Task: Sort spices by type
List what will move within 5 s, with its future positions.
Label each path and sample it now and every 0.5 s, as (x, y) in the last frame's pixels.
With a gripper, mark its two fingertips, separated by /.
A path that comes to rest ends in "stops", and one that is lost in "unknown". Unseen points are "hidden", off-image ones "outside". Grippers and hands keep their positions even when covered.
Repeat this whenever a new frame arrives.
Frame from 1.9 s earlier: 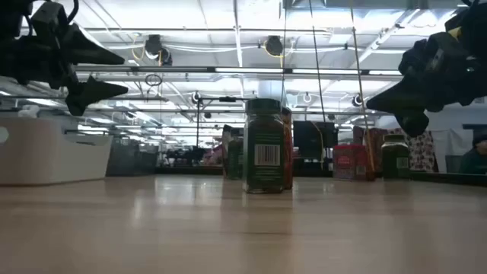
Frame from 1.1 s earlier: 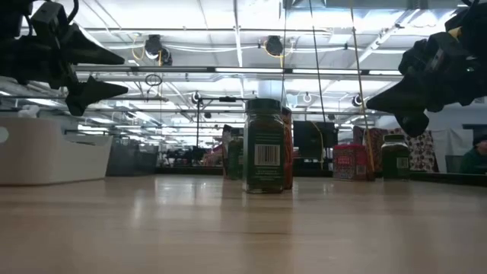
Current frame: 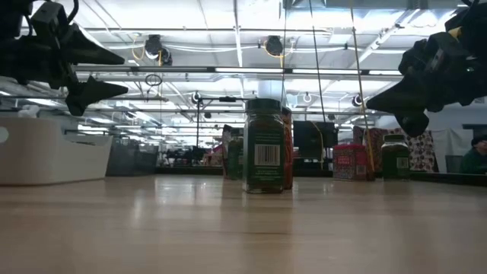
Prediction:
robot's left gripper: (127, 92)/(123, 64) (127, 92)/(123, 64) (127, 92)/(123, 64) (128, 76)/(119, 42) (127, 47)/(112, 7) (128, 25)/outside (149, 2)/outside (162, 23)/outside (167, 19)/outside (159, 36)/(161, 10) (153, 45)/(155, 21)
robot's right gripper: (368, 105)/(368, 105) (364, 99)/(364, 99) (348, 26)/(348, 26) outside outside (267, 40)/(262, 47) (276, 89)/(267, 93) (276, 93)/(267, 96) (283, 96)/(272, 98) stops

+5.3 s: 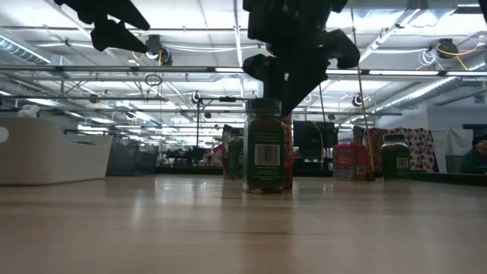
orange-red spice pouch: (278, 148) (281, 148) (269, 137) (201, 61) (126, 33) (64, 88) (47, 174) (47, 174) (47, 174) (45, 174) (41, 174)
robot's left gripper: (149, 52)/(150, 30) (148, 52)/(150, 30) (143, 39)/(143, 14) (131, 33)/(134, 10) (123, 39)/(129, 21) (116, 47)/(125, 33) (112, 54)/(120, 36) (109, 55)/(113, 37) (108, 56)/(114, 36) (108, 56)/(113, 37) (105, 60)/(110, 42)
robot's right gripper: (278, 119)/(265, 118) (273, 121)/(272, 121) (262, 104)/(262, 104) (203, 23)/(203, 23) outside outside outside (107, 71)/(115, 79) (91, 143)/(106, 147) (87, 179)/(101, 178) (89, 133)/(97, 134)

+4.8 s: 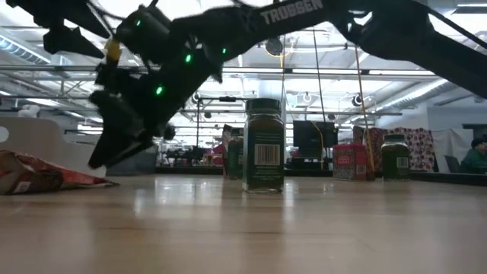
orange-red spice pouch: (41, 174) (41, 174) (38, 173) (35, 172) (58, 145) (58, 85) hidden hidden hidden hidden hidden
robot's right gripper: (95, 157)/(107, 157) (75, 152)/(77, 148) (65, 176)/(68, 168) (65, 190)/(67, 187) (86, 132)/(86, 132) (82, 75)/(82, 75) outside outside outside outside outside

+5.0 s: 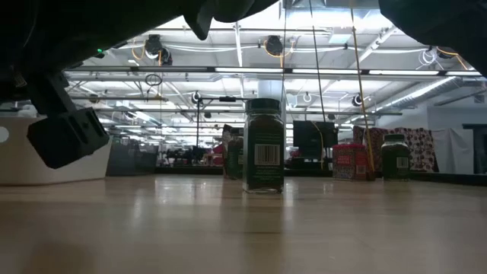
robot's left gripper: (106, 58)/(114, 36) (106, 58)/(114, 36) (106, 58)/(114, 36) (108, 49)/(110, 20) outside outside outside outside outside outside outside

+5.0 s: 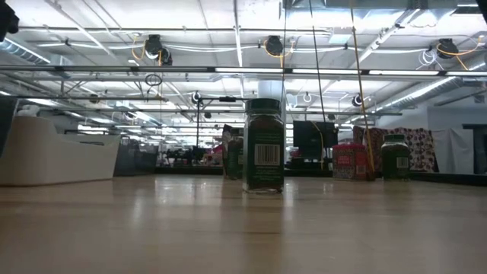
robot's right gripper: outside outside outside outside outside outside outside outside outside outside outside/(2, 57)

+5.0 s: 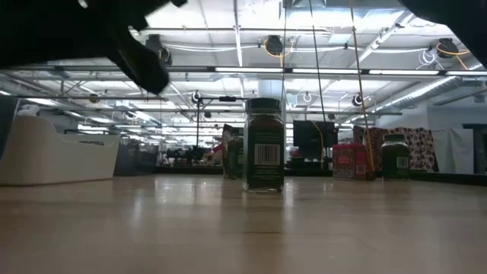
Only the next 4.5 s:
robot's right gripper: (2, 65)/(3, 66) outside outside outside outside outside outside outside outside outside

